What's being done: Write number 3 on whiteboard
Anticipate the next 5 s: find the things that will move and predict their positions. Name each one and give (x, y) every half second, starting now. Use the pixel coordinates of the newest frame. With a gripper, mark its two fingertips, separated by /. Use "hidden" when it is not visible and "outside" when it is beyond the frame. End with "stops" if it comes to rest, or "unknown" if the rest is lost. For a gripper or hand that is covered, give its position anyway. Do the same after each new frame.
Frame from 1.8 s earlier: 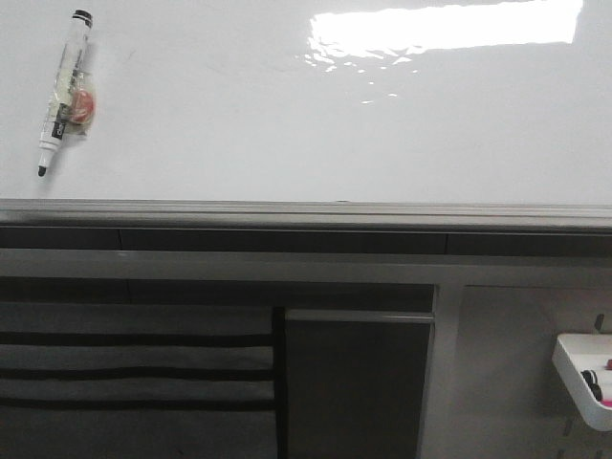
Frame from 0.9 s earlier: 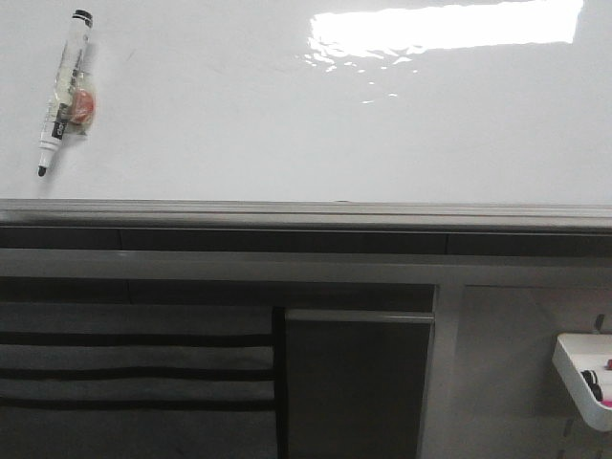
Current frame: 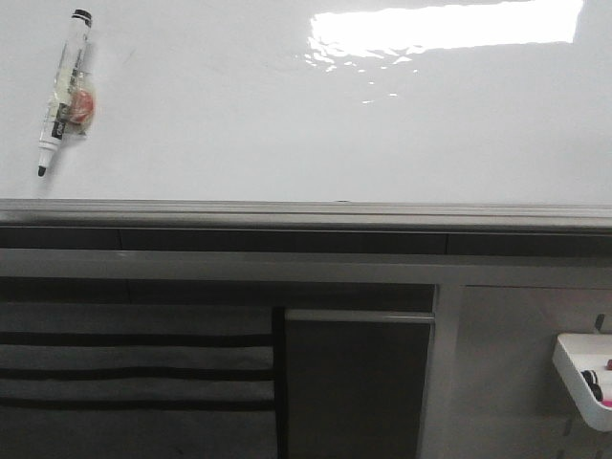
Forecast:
left gripper: outside outside outside outside outside outside outside outside (73, 145)/(80, 108) (61, 155)/(69, 114) (48, 163)/(51, 122)

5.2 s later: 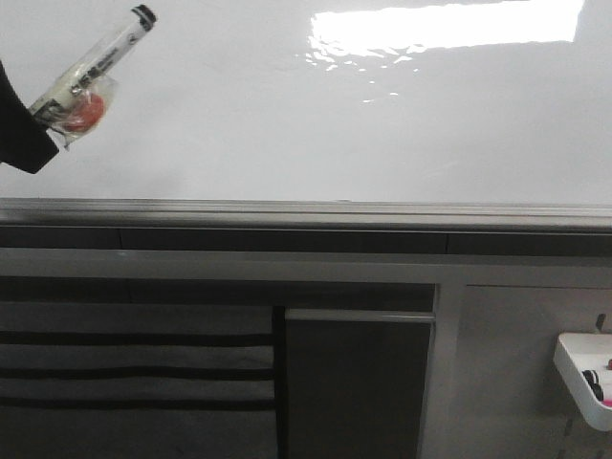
white marker with taped red magnet: (76, 83) (167, 70) (204, 65) (204, 66) (204, 66) (201, 68) (198, 69) (234, 57) hidden hidden hidden
left gripper: (46, 161)/(38, 126) (99, 179)/(105, 135) (121, 186)/(132, 139) (121, 186)/(132, 139) (121, 186)/(132, 139) (118, 187)/(130, 140) (115, 189)/(128, 142) (111, 130)/(144, 68) outside outside outside
right gripper: outside outside outside outside (210, 59)/(273, 55) (210, 64)/(266, 56) (209, 68)/(260, 57) (247, 52)/(289, 46) outside outside outside

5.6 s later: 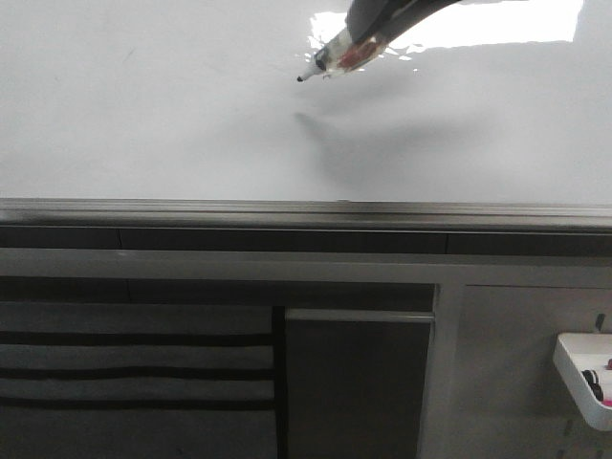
white marker with taped red magnet: (352, 44) (342, 80) (333, 116) (312, 117) (293, 2) (428, 4) (416, 2) (415, 16) (415, 16) (401, 17) (339, 19)
left gripper: outside outside outside outside outside outside outside (251, 66)/(243, 22) (373, 114)/(356, 51) (355, 98)/(347, 46) (301, 99)/(295, 49)
right gripper: (355, 32)/(381, 34) (345, 71)/(370, 72) (335, 109)/(360, 110) (327, 140)/(352, 140) outside outside outside (444, 19)/(472, 15) (444, 19)/(472, 15) (443, 19)/(471, 15) outside

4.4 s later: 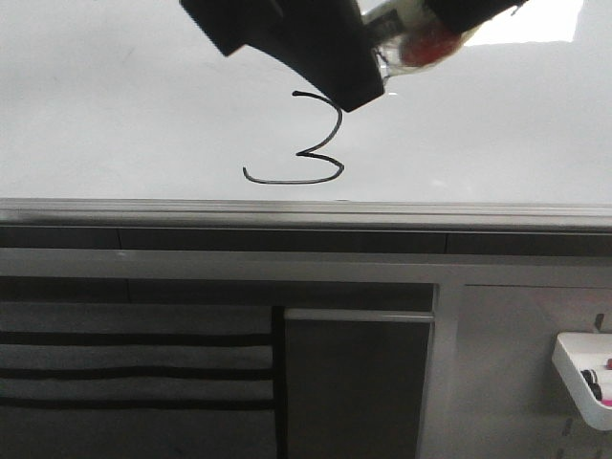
white marker with taped red magnet: (413, 17) (352, 19) (267, 30) (167, 48) (68, 65) (49, 74) stops
left gripper: (365, 98)/(358, 46) (311, 99)/(306, 49) (239, 106)/(235, 51) (154, 117)/(153, 54) (70, 129)/(70, 57) (59, 130)/(54, 56) (49, 90)/(18, 15) outside outside outside outside

